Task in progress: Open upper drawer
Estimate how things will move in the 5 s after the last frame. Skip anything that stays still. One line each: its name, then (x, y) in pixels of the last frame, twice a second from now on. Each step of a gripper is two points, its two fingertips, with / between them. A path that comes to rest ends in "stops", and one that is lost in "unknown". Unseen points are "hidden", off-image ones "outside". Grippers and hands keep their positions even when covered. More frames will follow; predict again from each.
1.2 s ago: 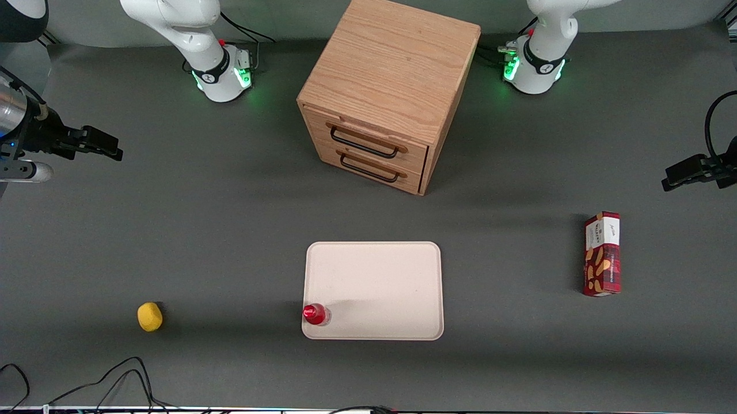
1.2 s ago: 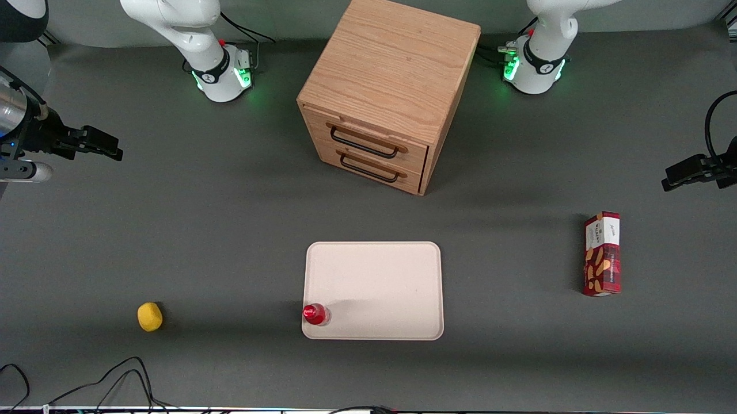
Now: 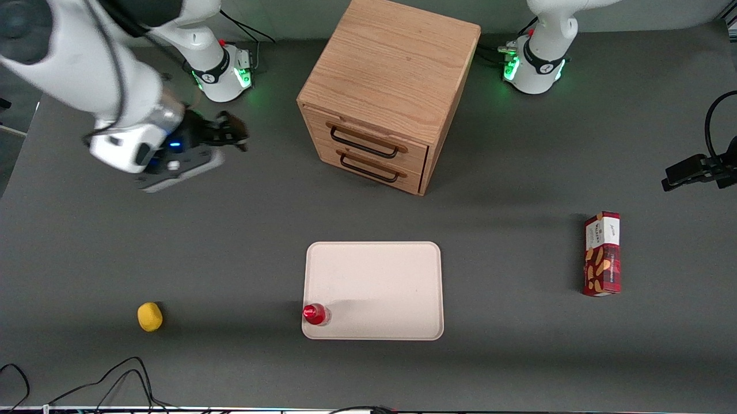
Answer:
wooden upper drawer with black handle: (383, 97) (383, 97) (383, 97) (383, 97) (383, 97) (383, 97) (383, 97) (383, 98) (381, 103) (376, 112) (372, 123)
left gripper: (246, 147)/(245, 131) (289, 144)/(296, 127) (332, 141)/(346, 124) (354, 142)/(371, 126) (359, 147)/(374, 135) (363, 148)/(374, 137) (363, 148)/(370, 139) (362, 149)/(368, 141) (358, 155)/(364, 147) (351, 164)/(357, 156) (343, 177)/(349, 169)

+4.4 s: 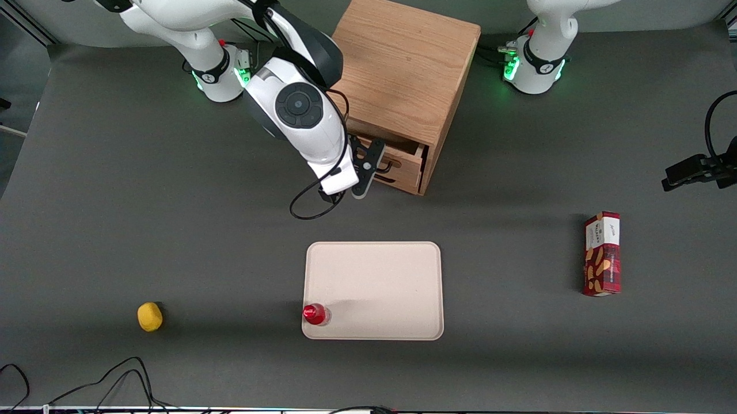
wooden upper drawer with black handle: (378, 109) (373, 120) (368, 131) (362, 144) (359, 151) (354, 162) (351, 168) (349, 173) stops
left gripper: (354, 161)/(359, 153) (345, 174)/(351, 166) (337, 186)/(342, 178) (328, 199)/(333, 191) (322, 207)/(328, 199) (312, 217)/(317, 209) (305, 223)/(310, 215) (301, 227)/(306, 219) (301, 230)/(306, 222) (286, 242)/(300, 218) (209, 260)/(249, 222)

